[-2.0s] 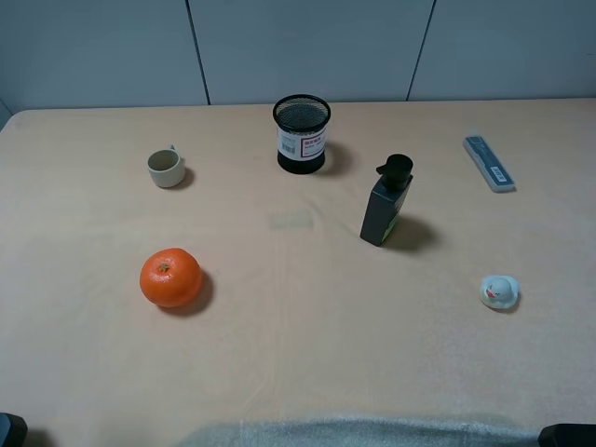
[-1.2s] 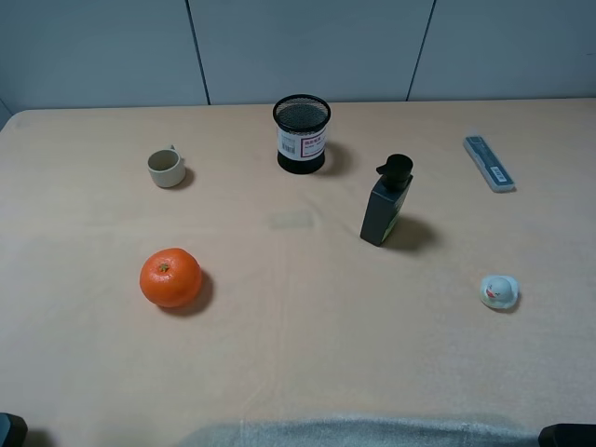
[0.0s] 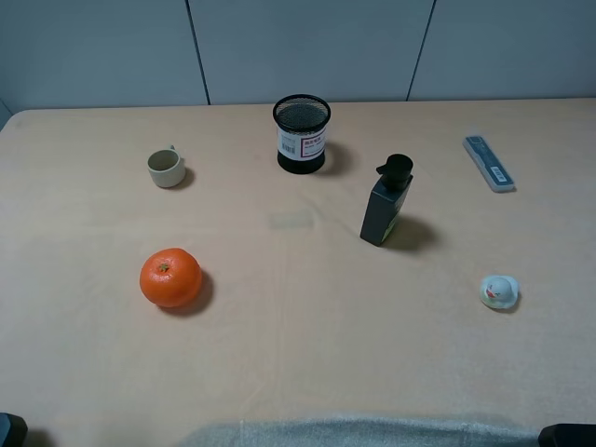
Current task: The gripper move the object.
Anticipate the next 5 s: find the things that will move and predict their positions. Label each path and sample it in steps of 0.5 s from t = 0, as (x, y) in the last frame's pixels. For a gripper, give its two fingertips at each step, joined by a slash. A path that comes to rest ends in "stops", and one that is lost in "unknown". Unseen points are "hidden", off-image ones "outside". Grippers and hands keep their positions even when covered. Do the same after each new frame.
black robot gripper: outside (576, 232)/(594, 242) (535, 241)/(594, 251) (501, 248)/(591, 258) (489, 257)/(573, 267) (475, 272)/(554, 281) (466, 282)/(542, 292) (460, 290)/(531, 300) (460, 293)/(527, 302) (471, 296)/(519, 302) (478, 299)/(516, 303)

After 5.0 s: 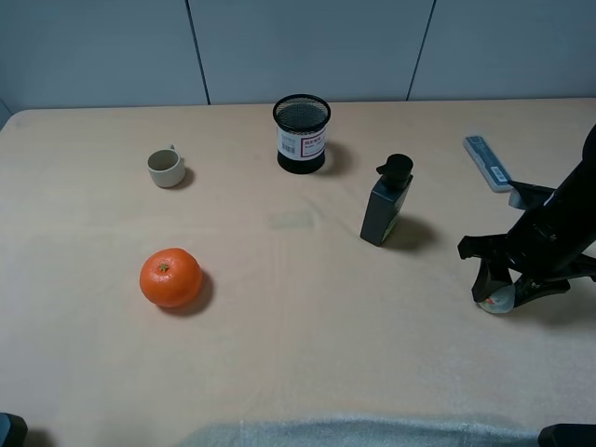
light blue rubber duck: (496, 296) (499, 296) (511, 280) (532, 274) (552, 266) (565, 266) (551, 269) (473, 246) (395, 222) (309, 206) (261, 223)
black robot gripper: (478, 299)/(516, 304) (479, 299)/(517, 303) (489, 282)/(530, 287) (508, 277)/(553, 282) (525, 269)/(574, 277) (537, 268)/(590, 276) (522, 272)/(576, 280) (448, 254)/(497, 250) (371, 235)/(417, 221) (285, 224)/(331, 206) (239, 240)/(279, 219)

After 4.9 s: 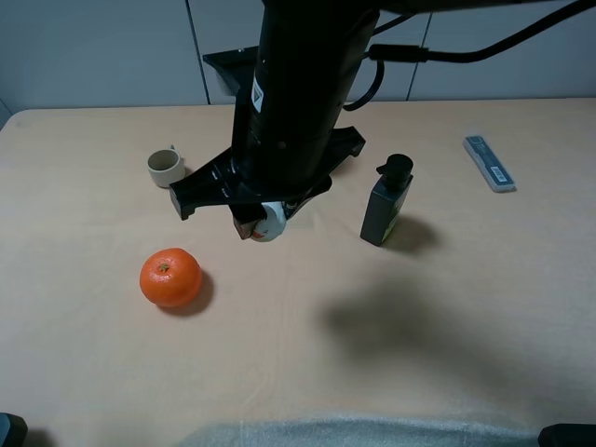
light blue rubber duck: (267, 218) (244, 237) (241, 255) (239, 266) (237, 270) (233, 275) stops
black robot gripper: (244, 236)/(285, 215) (224, 255)/(261, 233) (223, 273)/(257, 249) (223, 284)/(255, 260) (221, 288)/(252, 264) (214, 292)/(259, 260) (209, 294)/(265, 253) (206, 296)/(269, 248) (216, 283)/(284, 233) (233, 263)/(306, 214) (288, 218)/(360, 172)

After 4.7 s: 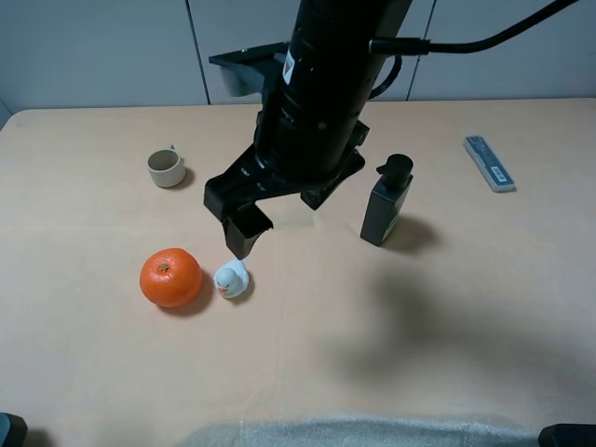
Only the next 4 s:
black robot gripper: (239, 256)/(314, 207) (315, 197)/(387, 153) (391, 136)/(466, 98) (467, 70)/(555, 40) (532, 130)/(594, 111) (592, 191)/(594, 182) outside outside outside

